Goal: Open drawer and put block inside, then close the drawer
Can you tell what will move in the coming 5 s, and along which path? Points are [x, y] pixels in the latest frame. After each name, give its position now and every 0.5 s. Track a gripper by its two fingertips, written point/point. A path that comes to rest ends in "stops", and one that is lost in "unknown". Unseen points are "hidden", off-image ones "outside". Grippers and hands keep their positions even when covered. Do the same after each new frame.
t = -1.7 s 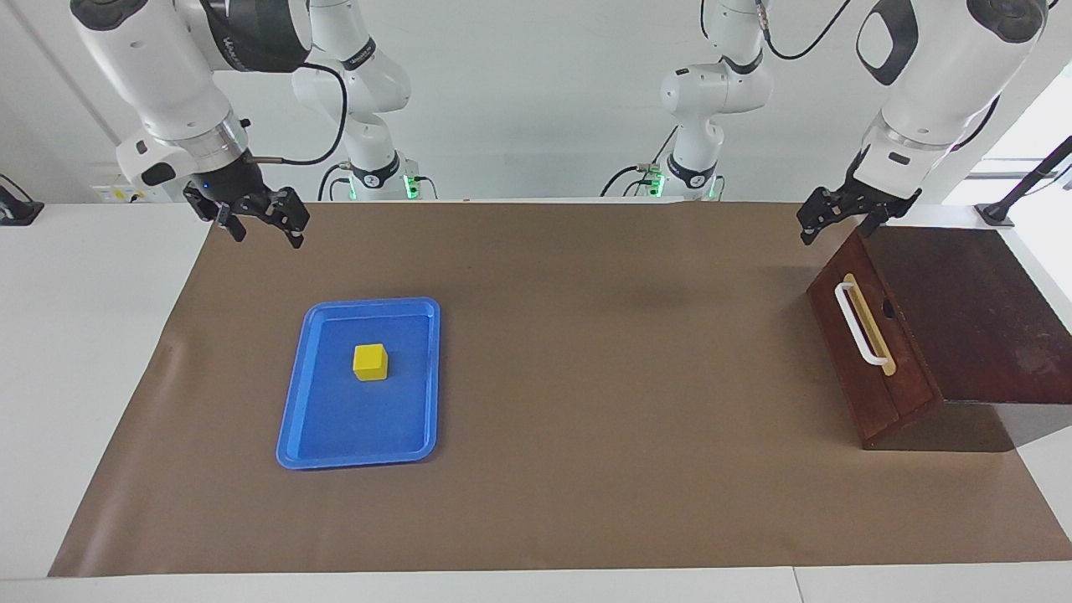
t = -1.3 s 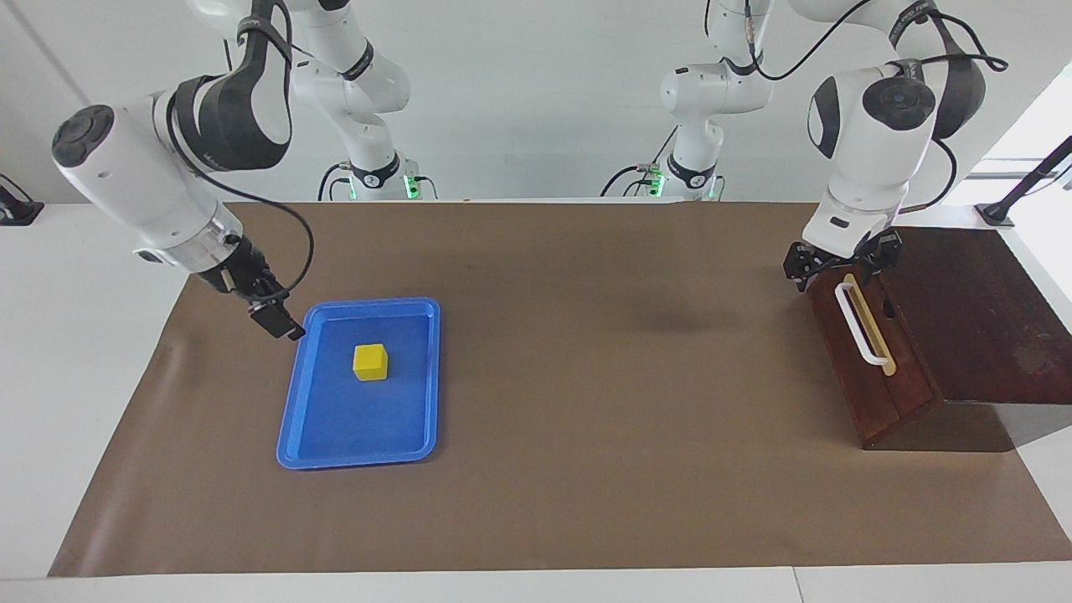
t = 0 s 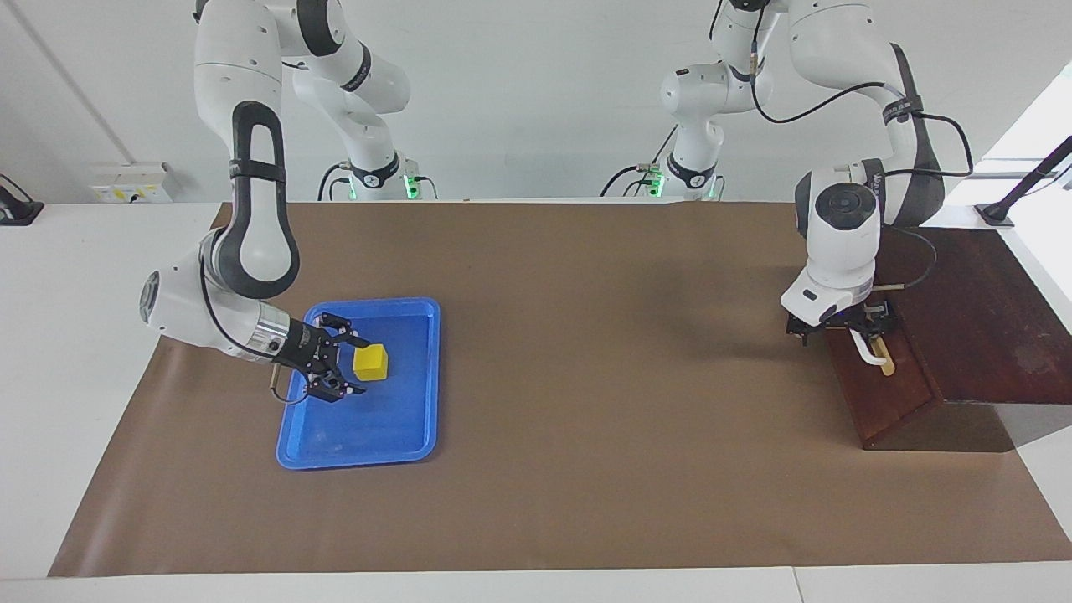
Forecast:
yellow block: [370, 362] [370, 362] [370, 358] [369, 355] [369, 355] [369, 355] [373, 356] [382, 358] [477, 339] [560, 324] [571, 322]
wooden drawer with white handle: [926, 328] [884, 330] [855, 328] stops
robot's left gripper: [809, 343]/[865, 343] [761, 352]/[814, 350] [733, 350]/[785, 348] [735, 345]/[788, 341] [744, 323]/[799, 314] [737, 310]/[767, 279] [721, 314]/[718, 270] [704, 317]/[689, 273] [658, 327]/[640, 282] [624, 333]/[608, 288] [601, 339]/[586, 295]
robot's right gripper: [367, 348]/[364, 390] [367, 346]/[364, 387] [364, 344]/[361, 386] [365, 335]/[366, 376] [366, 334]/[367, 374] [358, 335]/[358, 374] [360, 341]/[360, 371] [366, 348]/[366, 372] [462, 329]/[466, 355] [551, 312]/[558, 337] [555, 313]/[561, 338]

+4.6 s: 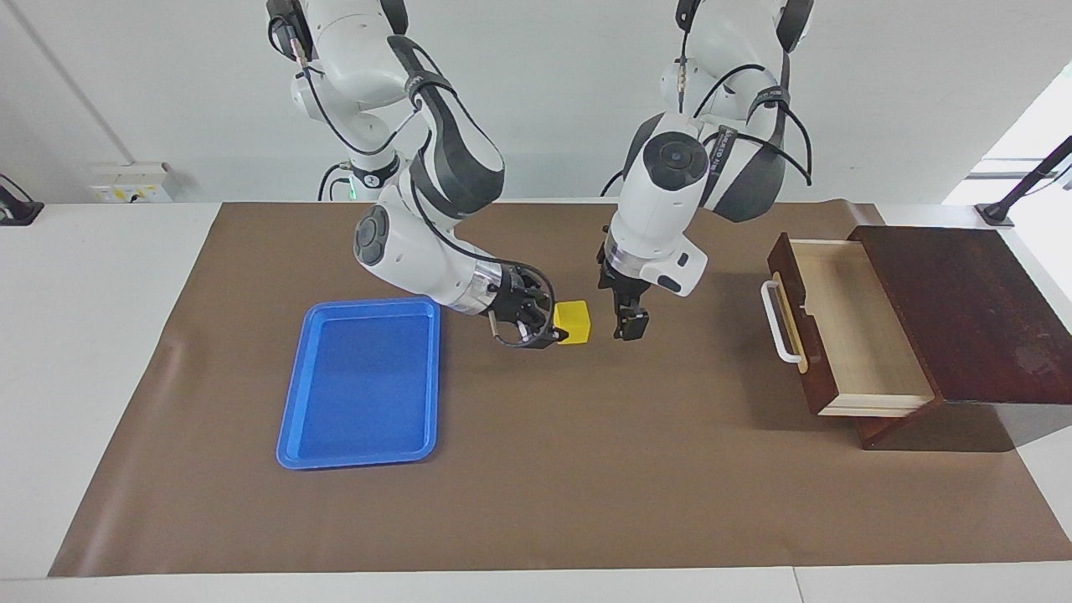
yellow block: [571, 322] [571, 323] [569, 323] [571, 322] [571, 322] [624, 302] [713, 275] [832, 259] [851, 275] [832, 288] [826, 293]
robot's left gripper: [620, 335]/[605, 290] [598, 340]/[583, 296] [583, 339]/[571, 296] [583, 338]/[576, 313] [583, 338]/[576, 313] [600, 331]/[593, 306] [743, 285]/[732, 257] [852, 278]/[842, 250] [869, 288]/[857, 263] [845, 304]/[833, 280] [850, 308]/[835, 275]
robot's right gripper: [556, 311]/[563, 336] [555, 313]/[561, 338] [556, 313]/[562, 338] [556, 310]/[563, 336] [556, 310]/[563, 336] [513, 311]/[519, 358] [404, 289]/[423, 326] [292, 251]/[343, 261] [249, 241]/[310, 242] stops

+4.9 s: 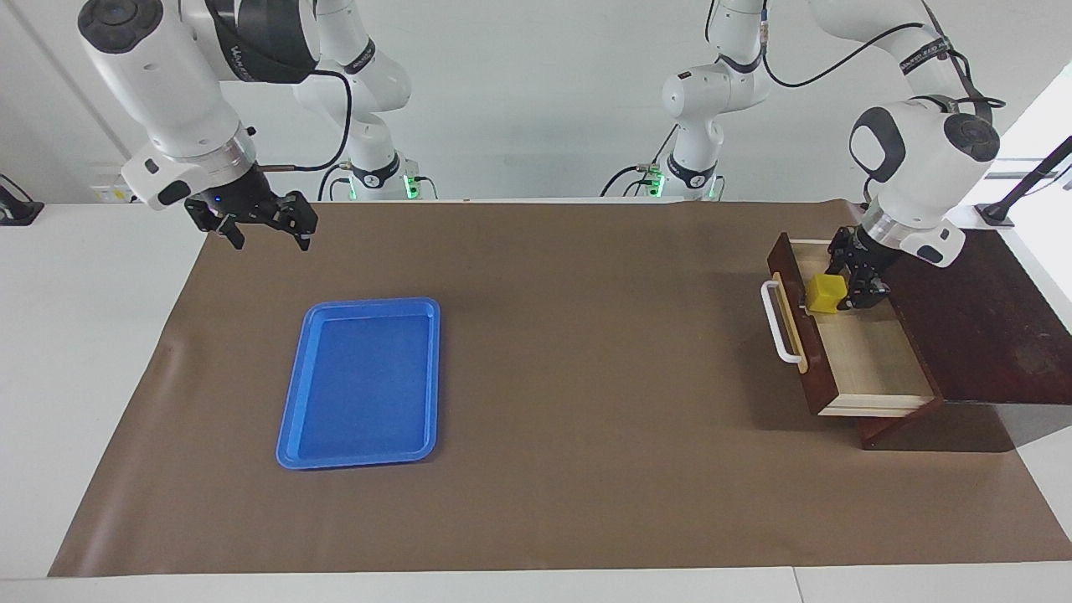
wooden drawer with white handle: [848, 327] [848, 327] [848, 327] [857, 327] [913, 327] [926, 328] stops
robot's left gripper: [843, 307]/[831, 281] [814, 298]/[798, 255] [778, 319]/[765, 278] [807, 322]/[795, 281] [873, 318]/[858, 278] [883, 307]/[875, 267] [834, 236]/[864, 205] [803, 204]/[850, 192] [791, 219]/[841, 210] [795, 213]/[850, 210] [787, 211]/[843, 210]

